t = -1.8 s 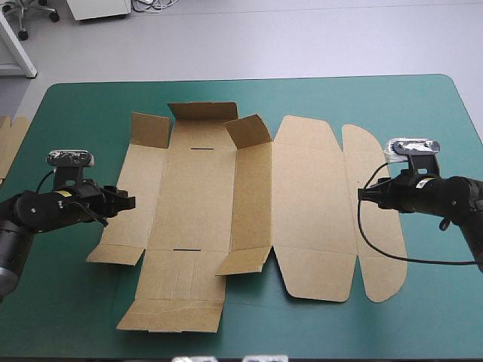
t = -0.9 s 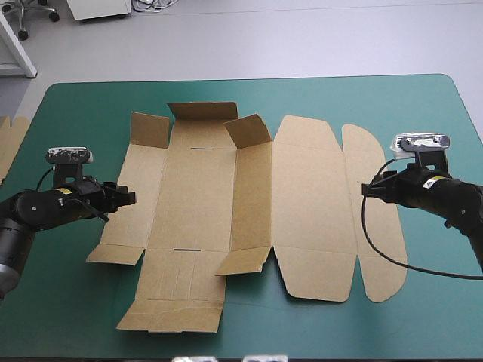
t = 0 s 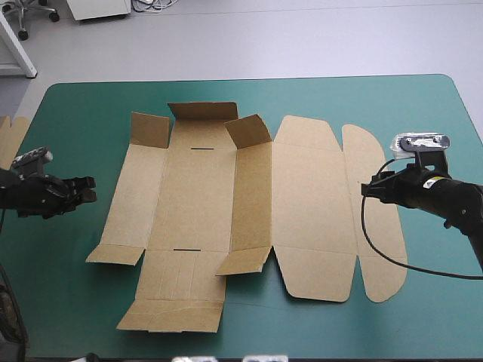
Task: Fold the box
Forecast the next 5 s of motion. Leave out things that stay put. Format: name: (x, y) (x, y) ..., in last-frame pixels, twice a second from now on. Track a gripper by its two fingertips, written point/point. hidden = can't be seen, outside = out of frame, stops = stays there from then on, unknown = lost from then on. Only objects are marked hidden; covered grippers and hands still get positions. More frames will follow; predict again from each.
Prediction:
brown cardboard box: (250, 211) (250, 211) (252, 211) (271, 207) (272, 206) (259, 211) (252, 213) (245, 215) (240, 217) (248, 216) (257, 215)
left gripper: (93, 183)/(96, 198) (107, 197)/(102, 209) (132, 201)/(122, 211) (151, 199)/(142, 206) (148, 192)/(143, 197) (135, 193)/(132, 197) (117, 192)/(112, 196) (98, 192)/(93, 196) (82, 191)/(75, 196) (110, 195)/(102, 202) (138, 199)/(128, 209)

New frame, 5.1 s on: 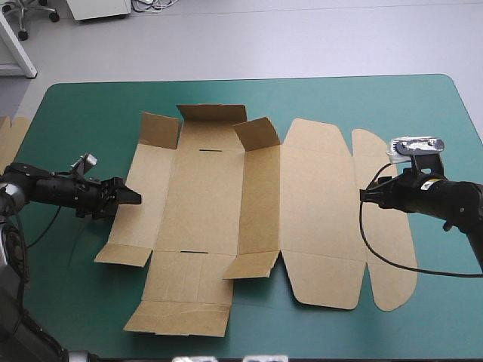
brown cardboard box: (258, 215) (269, 211) (269, 211) (267, 212) (260, 216) (246, 227) (233, 216) (233, 213) (237, 213) (245, 223) (248, 228)
left gripper: (141, 199)/(131, 210) (147, 205)/(137, 215) (159, 200)/(151, 207) (157, 199)/(152, 204) (155, 191)/(152, 194) (151, 172)/(148, 175) (160, 139)/(158, 142) (179, 120)/(179, 123) (207, 116)/(207, 119) (216, 131)/(216, 135) (219, 136)/(219, 140)
right gripper: (377, 195)/(383, 195) (377, 195)/(383, 195) (377, 195)/(383, 195) (377, 195)/(383, 195) (377, 193)/(383, 193) (379, 188)/(385, 188) (380, 186)/(386, 186) (387, 180)/(393, 180) (406, 156)/(413, 156) (420, 125)/(427, 125) (408, 109)/(416, 109)

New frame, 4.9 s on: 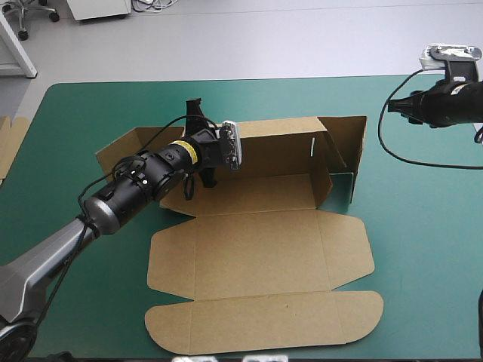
brown cardboard box: (248, 227) (247, 230) (259, 234) (256, 234) (253, 234) (251, 235) stops
left gripper: (220, 136)/(220, 140) (215, 138)/(215, 142) (238, 136)/(237, 140) (236, 135)/(235, 139) stops
right gripper: (410, 110)/(417, 110) (402, 102)/(410, 102) (400, 99)/(408, 99) (383, 109)/(390, 109) (366, 119)/(372, 120) (358, 131)/(363, 132) (351, 143)/(357, 144) (341, 155)/(345, 158) (334, 163)/(338, 167) (330, 165)/(334, 170) (318, 168)/(322, 171)

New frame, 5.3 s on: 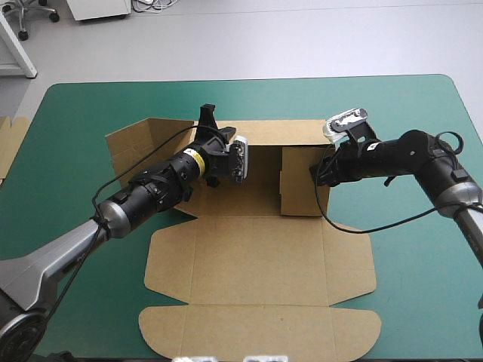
left gripper: (235, 133)/(234, 137) (235, 133)/(235, 137) (234, 132)/(233, 136) (233, 126)/(233, 140) (246, 119)/(249, 150) (260, 123)/(268, 152) (229, 103)/(245, 127) (175, 79)/(189, 98) (102, 78)/(114, 91) (13, 99)/(35, 108) (8, 169)/(36, 170)
right gripper: (309, 169)/(313, 173) (311, 165)/(323, 167) (310, 166)/(330, 166) (309, 161)/(318, 161) (310, 160)/(314, 160) (310, 159)/(315, 159) (310, 159)/(315, 159) (310, 159)/(315, 159) (310, 160)/(315, 160) (310, 160)/(315, 160) (314, 159)/(319, 159)

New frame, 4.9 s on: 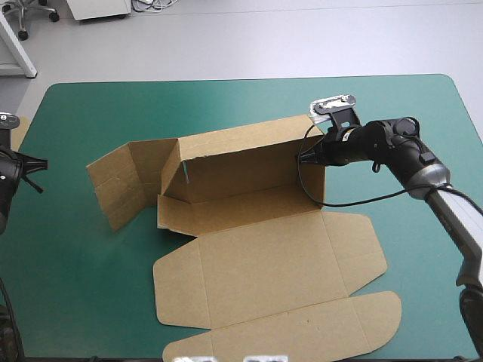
brown cardboard box: (248, 240) (266, 239) (272, 234) (272, 229) (271, 225) (269, 222) (269, 222) (269, 222) (270, 221) (273, 220) (285, 219)
left gripper: (0, 162)/(29, 164) (36, 191)/(61, 190) stops
right gripper: (310, 160)/(315, 160) (328, 155)/(332, 155) (332, 143)/(337, 143) (325, 137)/(329, 136) (320, 136)/(327, 135) (317, 133)/(335, 131) (330, 126)/(352, 125) (346, 145)/(367, 144) (321, 170)/(341, 169) (321, 159)/(334, 157) (331, 150)/(336, 149)

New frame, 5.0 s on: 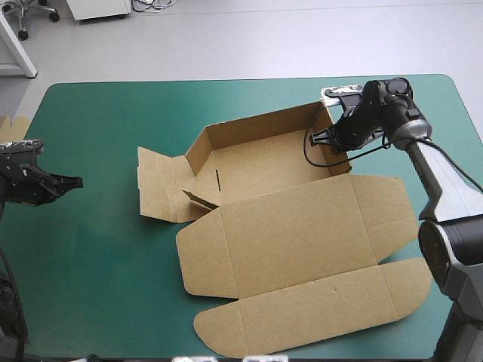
brown cardboard box: (287, 219) (299, 213) (294, 216) (294, 217) (293, 215) (291, 210) (289, 205) (284, 193) (279, 180) (274, 174) (275, 176)
left gripper: (38, 192)/(63, 191) (39, 190)/(65, 189) (41, 189)/(66, 189) (41, 189)/(66, 189) (43, 188)/(68, 187) (48, 186)/(72, 185) (53, 183)/(76, 182) (76, 174)/(91, 177) (103, 164)/(108, 172) (134, 151)/(131, 162) (151, 146)/(146, 157)
right gripper: (333, 150)/(337, 149) (359, 151)/(364, 150) (347, 154)/(356, 153) (344, 141)/(363, 141) (343, 134)/(364, 133) (342, 134)/(357, 133) (342, 134)/(349, 133) (350, 121)/(355, 121) (359, 106)/(364, 106) (364, 98)/(368, 98) (362, 100)/(367, 99)

